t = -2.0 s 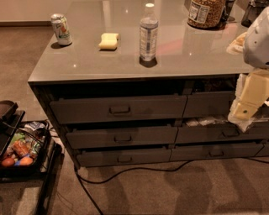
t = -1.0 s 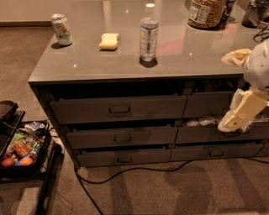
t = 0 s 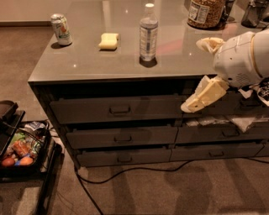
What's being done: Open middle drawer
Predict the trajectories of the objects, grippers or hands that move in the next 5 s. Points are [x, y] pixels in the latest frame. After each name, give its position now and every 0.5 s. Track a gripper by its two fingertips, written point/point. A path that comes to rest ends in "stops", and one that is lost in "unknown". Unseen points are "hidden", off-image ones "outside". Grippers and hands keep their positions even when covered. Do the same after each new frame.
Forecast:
robot gripper: [197, 43]/[182, 109] [192, 45]/[181, 111] [181, 66]/[183, 131] [175, 92]/[185, 157] [180, 113]/[185, 179] [189, 107]/[188, 174] [187, 108]/[185, 173] [181, 115]/[180, 172] [179, 111]/[177, 166] [179, 112]/[176, 165] [174, 113]/[172, 161]

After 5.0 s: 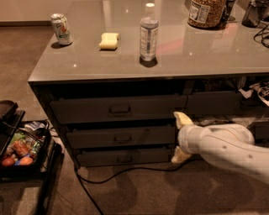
robot gripper: [174, 113]/[172, 161] [170, 114]/[166, 159] [166, 115]/[159, 156] [165, 117]/[159, 157] [162, 121]/[158, 160] [165, 125]/[158, 163] [165, 126]/[158, 164] [160, 126]/[154, 163] [155, 125]/[150, 162] [151, 123]/[146, 159] [148, 121]/[143, 155]

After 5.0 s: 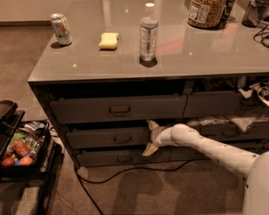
robot gripper: [148, 121]/[143, 155] [148, 121]/[143, 155] [148, 121]/[143, 152] [150, 121]/[144, 148] [150, 121]/[145, 149] [151, 122]/[145, 149] [150, 123]/[145, 146] [148, 125]/[144, 140] stops

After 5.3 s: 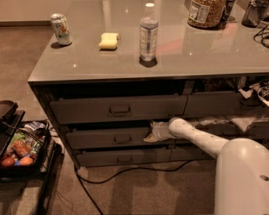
dark gray drawer: [121, 136] [122, 137] [121, 139] [121, 140] [121, 141] [121, 142] [121, 143] [121, 145] [121, 147] stops
robot gripper: [148, 125]/[144, 140] [147, 126]/[145, 141] [146, 129]/[145, 143] [147, 133]/[145, 146] [147, 134]/[145, 146] [147, 135]/[146, 148] [147, 138]/[145, 151] [148, 141]/[146, 155] [148, 145]/[146, 158] [149, 147]/[147, 160] [150, 147]/[148, 160]

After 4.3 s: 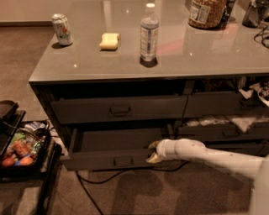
robot gripper: [149, 147]/[147, 160] [150, 147]/[147, 160] [150, 147]/[148, 160] [152, 145]/[149, 161] [154, 139]/[150, 164] [157, 134]/[150, 167] [157, 131]/[150, 168] [155, 130]/[151, 169] [154, 131]/[152, 168] [152, 136]/[151, 161] [151, 143]/[150, 153]

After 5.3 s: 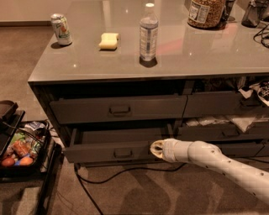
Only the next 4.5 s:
robot gripper: [151, 147]/[151, 149] [150, 145]/[150, 147] [148, 140]/[148, 142] [148, 136]/[148, 138] [149, 134]/[149, 136] [148, 134]/[148, 136] [149, 136]/[149, 138] [150, 142]/[150, 144] [150, 151]/[150, 153] [150, 155]/[151, 157]

